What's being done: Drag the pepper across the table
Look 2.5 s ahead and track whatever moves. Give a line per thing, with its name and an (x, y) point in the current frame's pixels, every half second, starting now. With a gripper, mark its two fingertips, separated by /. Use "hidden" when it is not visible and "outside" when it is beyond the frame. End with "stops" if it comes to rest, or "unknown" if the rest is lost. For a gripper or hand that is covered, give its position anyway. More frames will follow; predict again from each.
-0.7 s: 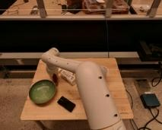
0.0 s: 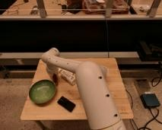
dark red pepper: (55, 80) (55, 82) (58, 84) (59, 86) (57, 88) (57, 89)
green bowl: (43, 92) (42, 93) (42, 93) (41, 94) (39, 95) (39, 95)
robot's right gripper: (53, 77)/(52, 77) (53, 79)/(52, 79) (54, 80)/(53, 81) (57, 82)/(53, 84) (57, 83)/(52, 86) (57, 83)/(53, 86)

